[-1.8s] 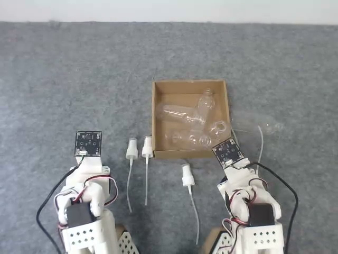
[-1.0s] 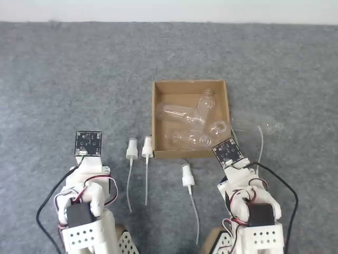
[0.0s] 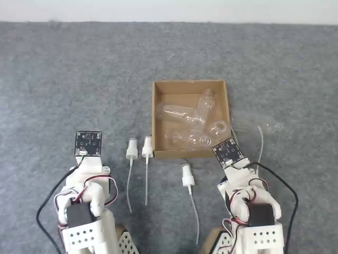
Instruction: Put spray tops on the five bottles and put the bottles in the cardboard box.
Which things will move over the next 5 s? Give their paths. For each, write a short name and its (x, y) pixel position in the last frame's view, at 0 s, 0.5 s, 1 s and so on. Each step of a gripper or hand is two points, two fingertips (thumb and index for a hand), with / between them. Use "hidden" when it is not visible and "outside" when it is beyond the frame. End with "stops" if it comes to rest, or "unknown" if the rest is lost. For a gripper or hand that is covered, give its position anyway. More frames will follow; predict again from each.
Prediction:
right gripper: (232, 173)/(238, 169) (232, 173)/(238, 169) (232, 173)/(238, 169) (232, 173)/(238, 169) (231, 173)/(236, 170) (229, 169)/(235, 166) (229, 164)/(234, 161) (237, 166)/(242, 163) (244, 169)/(249, 166) (239, 171)/(244, 168) (235, 173)/(240, 169)

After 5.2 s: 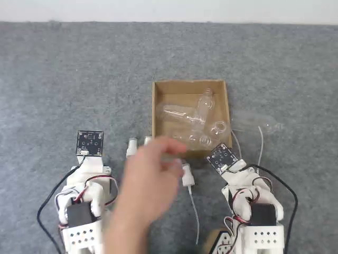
brown cardboard box: (191, 119) (190, 120) (184, 127) (189, 136) (202, 135) (198, 110) (198, 110) (176, 108) (177, 106) (179, 103) (180, 102)
clear plastic bottle: (256, 123) (256, 123) (256, 123) (256, 123) (256, 122) (257, 120) (258, 116) (259, 115) (260, 113) stops
clear plastic bottle: (179, 114) (177, 116) (170, 126) (176, 130) (199, 121) (225, 124) (242, 131) (248, 132) stops
clear plastic bottle: (203, 112) (202, 113) (198, 119) (202, 126) (213, 130) (208, 142) (202, 154) (197, 165) (197, 164) stops
clear plastic bottle: (187, 139) (187, 141) (186, 148) (185, 155) (206, 151) (228, 151) (242, 159) stops
clear plastic bottle: (217, 132) (217, 132) (217, 135) (220, 140) (232, 132) (237, 140) (258, 140) (271, 148) (271, 148) stops
white spray top with tube: (147, 161) (147, 161) (146, 161) (147, 161) (155, 159) hidden hidden (155, 159) stops
white spray top with tube: (191, 193) (191, 193) (193, 198) (198, 206) (203, 209) stops
white spray top with tube: (241, 168) (241, 168) (241, 168) (241, 168) hidden (244, 169) (247, 171) (253, 176) stops
white spray top with tube: (258, 170) (258, 170) (258, 170) (258, 170) (258, 170) (261, 172) (276, 178) (282, 180) stops
left gripper: (90, 165)/(96, 165) (91, 165)/(97, 165) (97, 165)/(103, 165) stops
right gripper: (233, 174)/(238, 169) (233, 174)/(238, 169) (233, 174)/(238, 169) (233, 174)/(238, 169) (233, 174)/(238, 169) (233, 174)/(238, 169) (233, 174)/(238, 169) (233, 174)/(238, 169) (233, 174)/(238, 169) (233, 174)/(238, 169) (238, 166)/(243, 163)
human hand: (180, 163)/(185, 148) (176, 170)/(171, 144) (167, 162)/(154, 151) (174, 169)/(150, 152) (188, 161)/(164, 151) (188, 156)/(164, 125) (184, 154)/(161, 133) (174, 139)/(145, 138) outside outside outside

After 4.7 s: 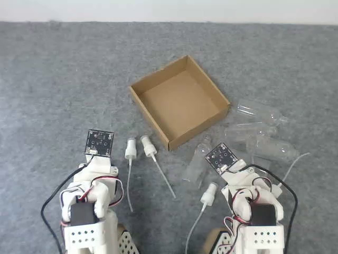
clear plastic bottle: (243, 160) (242, 160) (241, 161) (241, 161) (241, 161) (241, 161) (241, 162) (242, 162) (242, 162) (241, 162) (236, 160)
right gripper: (233, 174)/(238, 169) (240, 161)/(246, 158) (245, 157)/(251, 154) (246, 156)/(252, 154) (245, 156)/(251, 154) (251, 151)/(257, 149) (268, 139)/(275, 137) (286, 127)/(293, 125) (290, 125)/(298, 123) (277, 138)/(287, 138) (271, 150)/(282, 153)

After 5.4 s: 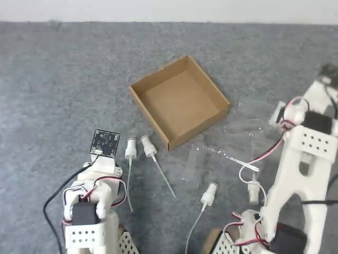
clear plastic bottle: (236, 160) (236, 160) (234, 162) (238, 157) (238, 156) (238, 156) (238, 156) (238, 156) (238, 156) (238, 156) (238, 152)
clear plastic bottle: (276, 149) (276, 149) (278, 149) (297, 148) (317, 148) (329, 151) stops
right gripper: (279, 130)/(288, 138) (269, 131)/(277, 141) (262, 138)/(276, 149) (280, 138)/(298, 145) (302, 142)/(321, 141) (318, 156)/(335, 148) (317, 159)/(333, 149) (304, 165)/(316, 153) (292, 171)/(299, 156) (286, 175)/(289, 159) (280, 173)/(286, 159)

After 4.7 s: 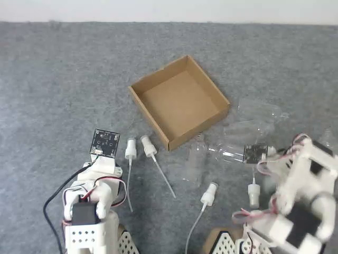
clear plastic bottle: (261, 111) (262, 106) (262, 98) (262, 86) (262, 73) (262, 68) stops
clear plastic bottle: (248, 131) (245, 126) (244, 123) stops
clear plastic bottle: (238, 156) (239, 149) (239, 146) (240, 146) (241, 146) (242, 147) (246, 144) (247, 143) (248, 142) (252, 141) (252, 141)
white spray top with tube: (277, 181) hidden hidden hidden (239, 174) (238, 175) (240, 177) (243, 178) (243, 177) (245, 177) (249, 183)
right gripper: (284, 176)/(286, 161) (277, 170)/(285, 158) (270, 163)/(283, 153) (262, 153)/(276, 145) (254, 143)/(269, 137) (249, 151)/(265, 152) (234, 150)/(250, 154) (237, 149)/(252, 154) (231, 139)/(247, 143) (249, 144)/(264, 150) (252, 158)/(266, 164)

